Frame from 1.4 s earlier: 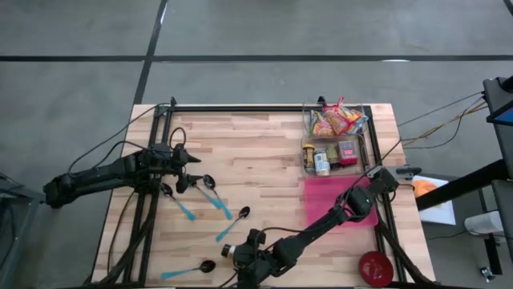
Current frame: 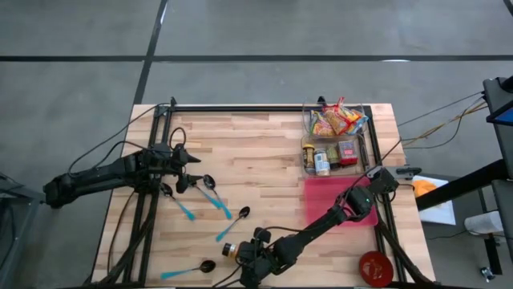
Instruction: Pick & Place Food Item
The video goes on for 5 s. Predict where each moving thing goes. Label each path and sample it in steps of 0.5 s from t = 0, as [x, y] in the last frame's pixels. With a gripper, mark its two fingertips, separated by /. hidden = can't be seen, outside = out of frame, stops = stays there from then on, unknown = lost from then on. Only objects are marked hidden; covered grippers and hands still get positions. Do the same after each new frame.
orange bottle with black cap: [238, 252] [239, 243] [239, 233] [245, 213] [253, 179] [263, 148] [289, 147] [311, 142] [317, 142] [314, 149] [316, 153]
robot's right gripper: [241, 260]/[244, 251] [240, 256]/[243, 247] [243, 242]/[248, 233] [246, 223]/[251, 214] [260, 185]/[265, 177] [268, 150]/[273, 142] [290, 154]/[297, 147] [316, 147]/[325, 144] [315, 149]/[323, 147] [310, 159]/[317, 158] [313, 162]/[321, 162]

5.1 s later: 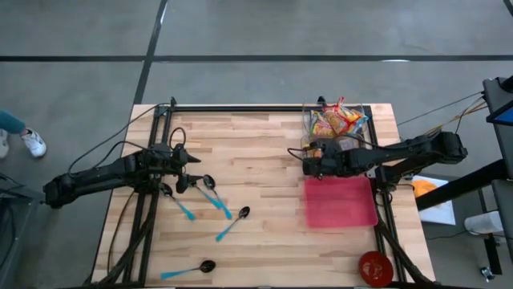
robot's right gripper: [313, 162]/[321, 162] [312, 162]/[320, 162] [309, 161]/[322, 160] [307, 159]/[321, 156] [302, 155]/[316, 151] [291, 163]/[302, 153] [274, 188]/[278, 171] [253, 195]/[258, 184] [242, 210]/[248, 199] [243, 214]/[250, 203] [242, 216]/[249, 205]

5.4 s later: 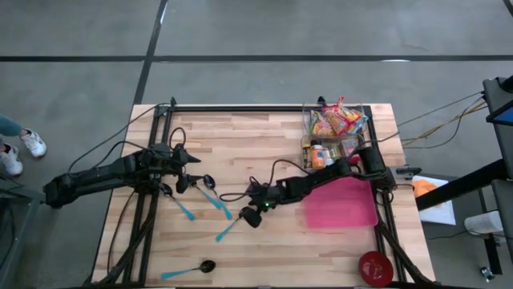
blue-handled spoon: [233, 224] [233, 224] [234, 225] [233, 225] [235, 223] [241, 219] [247, 213] [257, 209] [290, 198] [321, 192] [333, 195]
robot's right gripper: [244, 219]/[250, 209] [245, 214]/[249, 208] [246, 210]/[246, 210] [245, 210]/[246, 209] [247, 208]/[247, 208] [251, 206]/[251, 206] [258, 203]/[258, 203] [268, 199]/[268, 199] [306, 188]/[306, 188] [345, 179]/[345, 179] [350, 186]/[350, 186]

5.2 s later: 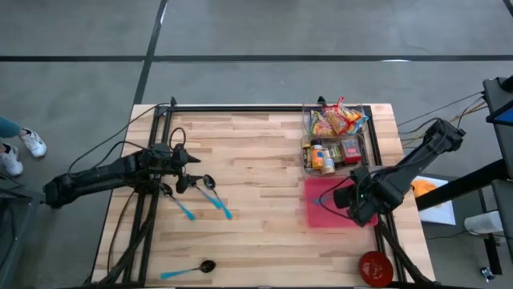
robot's right gripper: [350, 190]/[350, 190] [353, 192]/[353, 192] [353, 193]/[357, 192] [349, 193]/[354, 192] [334, 191]/[344, 187] [304, 195]/[311, 185] [270, 198]/[273, 191] [250, 197]/[253, 191] [225, 194]/[228, 188] [214, 200]/[216, 194] [216, 196]/[218, 190]

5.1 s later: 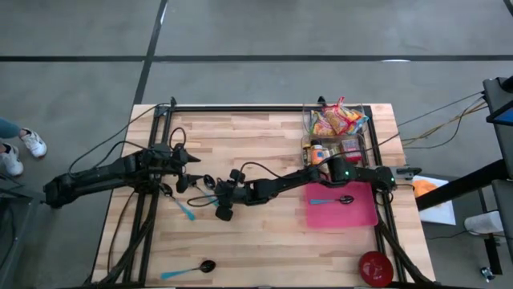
blue-handled spoon: [217, 196] [225, 194] [240, 192] [244, 190] [243, 189] [242, 188] [255, 189] [287, 193] [318, 197] [339, 201] [340, 205]
robot's right gripper: [217, 197]/[219, 190] [224, 196]/[226, 190] [241, 193]/[244, 187] [243, 190]/[247, 185] [243, 189]/[244, 188] [244, 188]/[244, 188] [245, 183]/[245, 183] [277, 178]/[277, 178] [318, 191]/[318, 191] [347, 200]/[348, 200] [340, 207]/[341, 207]

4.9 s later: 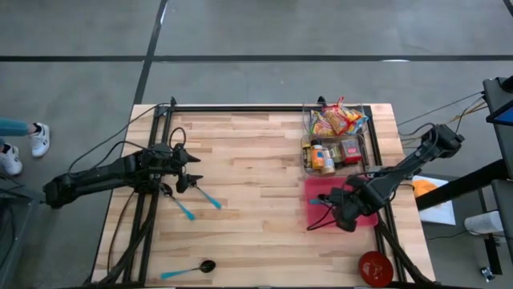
blue-handled spoon: [341, 204] [336, 208] [333, 210] stops
robot's left gripper: [201, 161]/[203, 177] [201, 161]/[203, 177] [201, 161]/[203, 177] [201, 161]/[203, 177] [201, 161]/[203, 177] [201, 161]/[203, 177] [201, 161]/[203, 177] [201, 161]/[203, 177] [201, 161]/[203, 177] [202, 152]/[206, 167] [204, 153]/[207, 160]
robot's right gripper: [342, 206]/[342, 205] [336, 210]/[336, 210] [332, 209]/[333, 204] [330, 210]/[331, 202] [308, 197]/[309, 188] [286, 178]/[286, 169] [283, 161]/[283, 152] stops

